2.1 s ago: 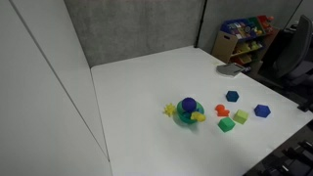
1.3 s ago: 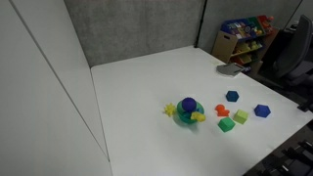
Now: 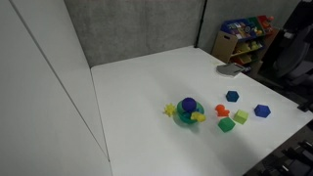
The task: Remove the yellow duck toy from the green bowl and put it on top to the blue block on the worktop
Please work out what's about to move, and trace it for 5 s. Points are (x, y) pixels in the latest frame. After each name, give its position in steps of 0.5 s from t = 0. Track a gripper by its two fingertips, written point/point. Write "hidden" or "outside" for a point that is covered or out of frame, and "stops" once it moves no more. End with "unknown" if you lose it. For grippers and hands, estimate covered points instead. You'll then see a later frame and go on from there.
yellow duck toy: (198, 117) (198, 117) (198, 117) (198, 117) (198, 117) (198, 117) (198, 117) (198, 117) (198, 117) (197, 115) (199, 103)
gripper: (308, 44)/(286, 48) (286, 62)/(264, 64) (278, 77)/(255, 77) (268, 89)/(246, 89) (250, 96)/(230, 97) (229, 103)/(210, 104) (219, 109)/(201, 111) (214, 113)/(197, 115) (209, 117)/(193, 120) (205, 117)/(197, 119) (204, 106)/(196, 107)

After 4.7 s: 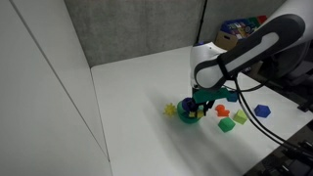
yellow duck toy: (197, 114) (201, 98) (212, 87) (229, 81) (246, 83) (255, 86) (257, 89) (252, 91) (250, 92) (249, 93) (248, 95)
gripper: (205, 115)/(197, 116) (206, 100)/(198, 101) (219, 87)/(211, 88) (237, 83)/(228, 84) (253, 84)/(245, 85) (266, 87)/(257, 87) (265, 91)/(256, 91) (258, 91)/(250, 92) (258, 92)/(250, 94) (255, 90)/(247, 92) (253, 87)/(243, 89)

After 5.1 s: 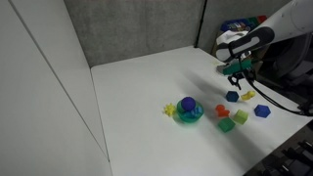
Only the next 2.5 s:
yellow duck toy: (248, 95) (250, 99) (253, 103) stops
gripper: (253, 86)/(242, 89) (254, 79)/(237, 84) (257, 68)/(239, 73) (269, 61)/(248, 67) (283, 54)/(261, 58) (295, 32)/(274, 35)

